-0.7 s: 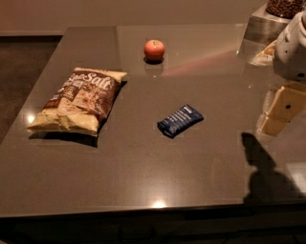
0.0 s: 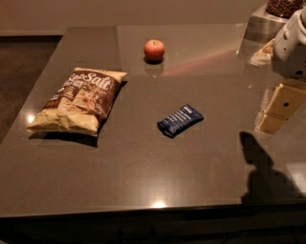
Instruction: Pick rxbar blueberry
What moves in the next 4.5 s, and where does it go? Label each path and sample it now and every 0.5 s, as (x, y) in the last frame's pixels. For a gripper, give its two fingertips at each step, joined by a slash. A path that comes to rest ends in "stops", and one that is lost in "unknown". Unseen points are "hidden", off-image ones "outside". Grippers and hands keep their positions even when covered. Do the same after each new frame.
robot gripper: (261, 136)/(251, 62) (240, 130)/(228, 63) (219, 124)/(205, 64) (207, 126)/(190, 71) (202, 131)/(184, 79) (199, 137)/(180, 87) (191, 136)/(176, 98) (182, 130)/(172, 109) (181, 129)/(173, 114) (183, 128)/(177, 115)

